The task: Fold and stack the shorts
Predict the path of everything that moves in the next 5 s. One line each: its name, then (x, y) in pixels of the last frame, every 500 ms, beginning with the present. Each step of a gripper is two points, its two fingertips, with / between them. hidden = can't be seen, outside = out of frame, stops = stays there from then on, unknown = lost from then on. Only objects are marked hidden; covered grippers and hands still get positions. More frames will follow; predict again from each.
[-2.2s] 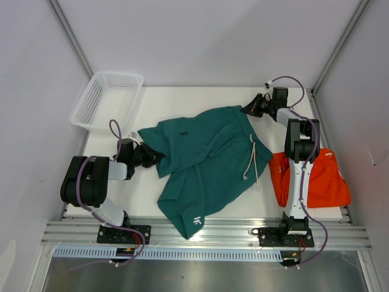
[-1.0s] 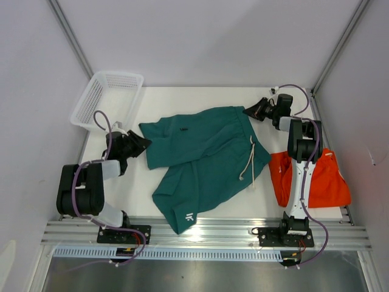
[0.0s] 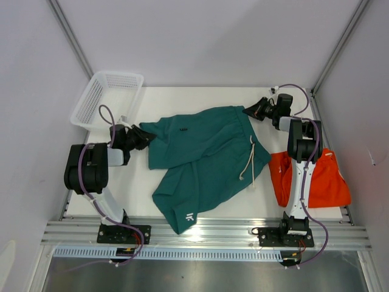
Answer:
green shorts: (204, 157) (204, 157) (202, 151) (199, 140) (194, 128) (186, 125) (214, 156) (216, 163) (218, 150) (219, 134) (219, 134)
robot's left gripper: (154, 137)/(156, 135) (156, 133)/(156, 133) (137, 119)/(137, 119) (127, 109)/(127, 109) (114, 93)/(114, 93) (73, 105)/(73, 105) (96, 80)/(96, 80) (130, 128)/(130, 128) (136, 111)/(136, 111) (147, 101)/(151, 97) (166, 107)/(174, 102)
robot's right gripper: (244, 111)/(244, 111) (244, 111)/(244, 111) (245, 108)/(245, 108) (250, 91)/(250, 91) (260, 78)/(260, 78) (288, 86)/(288, 86) (284, 67)/(284, 67) (258, 102)/(258, 102) (248, 84)/(248, 84) (258, 81)/(265, 92) (245, 93)/(253, 100)

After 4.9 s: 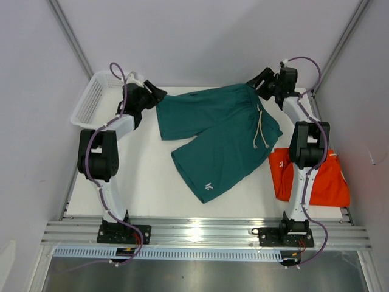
robot's left gripper: (159, 99)/(167, 93) (186, 136)/(197, 134) (186, 152)/(199, 154) (185, 157)/(198, 161) (191, 157)/(203, 162) (191, 159)/(203, 164) (194, 161)/(205, 167) (202, 178)/(212, 187) (201, 189)/(210, 199) (206, 198)/(207, 199) (205, 197)/(205, 197)
robot's right gripper: (248, 84)/(255, 92) (257, 113)/(266, 121) (277, 130)/(284, 139) (276, 132)/(281, 141) (277, 127)/(281, 134) (277, 130)/(278, 131) (279, 134)/(279, 134) (279, 134)/(279, 134) (279, 134)/(279, 134) (279, 134)/(279, 134) (283, 137)/(283, 137)

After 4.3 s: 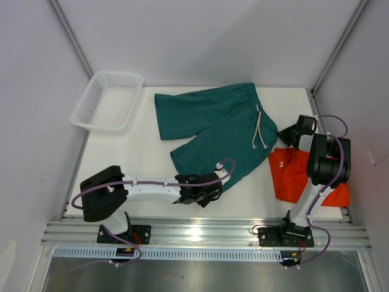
green shorts: (218, 134) (221, 137) (224, 140) (226, 138) (225, 129) (222, 123) (220, 118) stops
robot's left gripper: (203, 194)/(208, 199) (206, 198)/(206, 198) (203, 207)/(203, 207) (189, 171)/(189, 171) (184, 126)/(184, 126) (180, 96)/(180, 96) (177, 95)/(177, 95) (160, 93)/(178, 90) (157, 99)/(177, 96) (166, 103)/(185, 101) (171, 106)/(190, 105)
robot's right gripper: (279, 134)/(279, 134) (280, 134)/(280, 134) (294, 141)/(294, 141) (302, 131)/(302, 131) (301, 114)/(301, 114) (290, 102)/(290, 102) (279, 90)/(279, 90) (269, 76)/(274, 91) (272, 77)/(273, 80) (254, 92)/(254, 94) (256, 96)/(256, 99)

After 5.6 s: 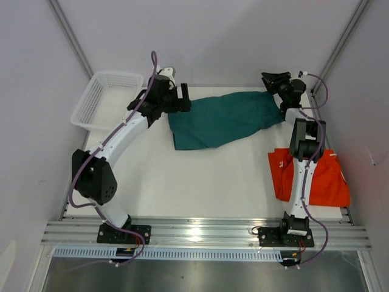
green shorts: (221, 119) (221, 120) (221, 120) (221, 120) (211, 126) (199, 133) (187, 140) (187, 140) (184, 140) (182, 142) (184, 145)
robot's left gripper: (171, 106)/(191, 105) (173, 109)/(192, 109) (187, 113)/(206, 115) (188, 122)/(206, 123) (182, 122)/(200, 122) (179, 119)/(197, 119) (198, 120)/(216, 122) (207, 113)/(224, 114) (208, 122)/(224, 122) (208, 122)/(223, 123) (202, 124)/(218, 125)
robot's right gripper: (262, 74)/(263, 78) (260, 90)/(260, 94) (264, 87)/(264, 91) (256, 109)/(256, 113) (230, 129)/(231, 133) (219, 120)/(227, 129) (247, 123)/(254, 134) (243, 125)/(249, 137) (237, 117)/(243, 128) (238, 123)/(239, 125) (235, 129)/(237, 130)

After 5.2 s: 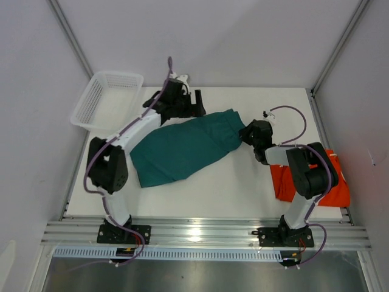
green shorts: (185, 147) (204, 141) (207, 139) (207, 139) (207, 139) (207, 139) (207, 138) (207, 136) (206, 137) (206, 137) (192, 137)
robot's left gripper: (188, 114)/(205, 114) (162, 151)/(180, 148) (155, 154)/(165, 150) (159, 149)/(164, 147) (197, 127)/(199, 126) (210, 131)/(210, 131) (208, 131)/(208, 131) (205, 127)/(205, 127) (163, 140)/(163, 140) (161, 146)/(161, 146) (161, 145)/(161, 145)
robot's right gripper: (242, 131)/(244, 132) (262, 128)/(265, 130) (263, 125)/(265, 126) (262, 125)/(265, 126) (261, 125)/(263, 126) (260, 125)/(263, 126) (258, 121)/(261, 123) (258, 115)/(261, 117) (258, 118)/(261, 119) (256, 118)/(259, 119) (217, 109)/(220, 108)

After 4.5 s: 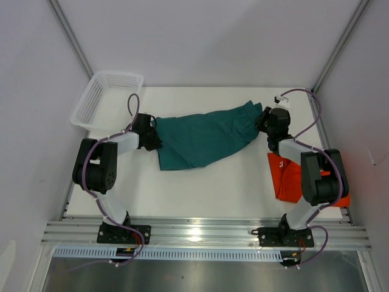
green shorts: (206, 137) (193, 137) (186, 141) (185, 143) (185, 144) (184, 146) (184, 147) (184, 147) (184, 147) (185, 147) (189, 151)
robot's left gripper: (161, 146)/(161, 146) (161, 145)/(161, 145) (162, 145)/(162, 145) (162, 145)/(162, 145) (151, 136)/(151, 136) (150, 130)/(150, 130) (165, 137)/(165, 137) (165, 130)/(165, 130) (158, 124)/(159, 124) (160, 145)/(160, 145) (158, 152)/(159, 151)
robot's right gripper: (257, 119)/(259, 120) (221, 109)/(224, 108) (173, 130)/(176, 128) (166, 146)/(168, 144) (160, 159)/(167, 151) (167, 143)/(167, 142) (169, 166)/(169, 166) (165, 156)/(171, 154) (196, 116)/(208, 117) (201, 122)/(212, 124) (213, 133)/(213, 133)

